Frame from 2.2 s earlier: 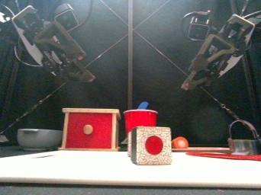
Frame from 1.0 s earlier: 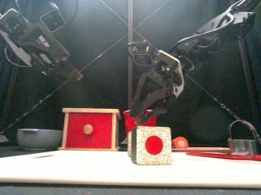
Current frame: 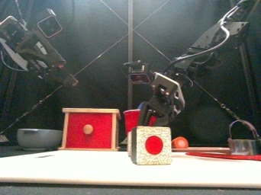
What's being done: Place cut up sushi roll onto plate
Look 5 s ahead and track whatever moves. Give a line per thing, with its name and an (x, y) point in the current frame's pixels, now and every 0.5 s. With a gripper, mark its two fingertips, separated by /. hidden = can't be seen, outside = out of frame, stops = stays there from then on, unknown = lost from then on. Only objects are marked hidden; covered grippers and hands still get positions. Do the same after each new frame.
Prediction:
sushi piece with red center: hidden (190, 119) (193, 134) (195, 143) (195, 143) (195, 143) (195, 143) (195, 143) hidden hidden hidden
sushi piece with green center: hidden hidden hidden hidden hidden hidden (166, 119) (185, 130) (197, 139) (196, 141) (195, 143)
left gripper: (63, 66)/(76, 83) (61, 70)/(74, 88) (61, 70)/(74, 88) (62, 70)/(74, 88) (62, 70)/(74, 89) (61, 73)/(72, 91) (60, 75)/(71, 93) (60, 75)/(71, 93) stops
right gripper: (141, 142)/(144, 142) (189, 121)/(191, 121) (189, 133)/(199, 134) (183, 127)/(192, 132) (161, 113)/(164, 121) (142, 131)/(147, 134) (154, 135)/(157, 133) (183, 134)/(187, 133) (185, 137)/(188, 137) (168, 130)/(171, 134) (150, 124)/(155, 131)

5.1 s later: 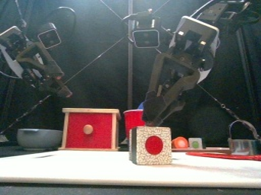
sushi piece with red center: (151, 145) (151, 145) (152, 144) (159, 150) (162, 155) stops
sushi piece with green center: (145, 145) (145, 145) (143, 145) (151, 143) (190, 130) (214, 133) (218, 140) (218, 143) stops
left gripper: (61, 77)/(71, 95) (60, 78)/(70, 97) (60, 80)/(69, 97) (59, 81)/(68, 98) (58, 82)/(68, 99) (60, 83)/(68, 100) (60, 84)/(68, 101) (59, 85)/(67, 102) (61, 85)/(68, 102) stops
right gripper: (148, 123)/(152, 130) (139, 129)/(147, 132) (134, 136)/(141, 139) (144, 141)/(150, 141) (185, 132)/(190, 130) (211, 136)/(215, 134) (212, 129)/(215, 131) (208, 111)/(211, 118) (200, 118)/(202, 126) (176, 127)/(183, 135) (159, 139)/(171, 143)

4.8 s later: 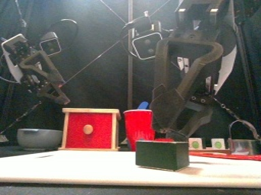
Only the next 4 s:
sushi piece with red center: (162, 155) (162, 155) (165, 153) (193, 129) (212, 127) (218, 140) (221, 146) stops
left gripper: (62, 85)/(68, 103) (62, 85)/(69, 103) (62, 85)/(69, 103) (62, 86)/(68, 103) (62, 86)/(68, 104) (62, 86)/(68, 104) (66, 81)/(71, 100) (74, 66)/(81, 85) (77, 53)/(87, 72)
right gripper: (161, 131)/(171, 138) (156, 149)/(170, 149) (169, 161)/(176, 155) (194, 134)/(198, 130) (211, 129)/(215, 127) (211, 134)/(218, 134) (199, 113)/(205, 122) (178, 87)/(172, 104) (156, 77)/(151, 95)

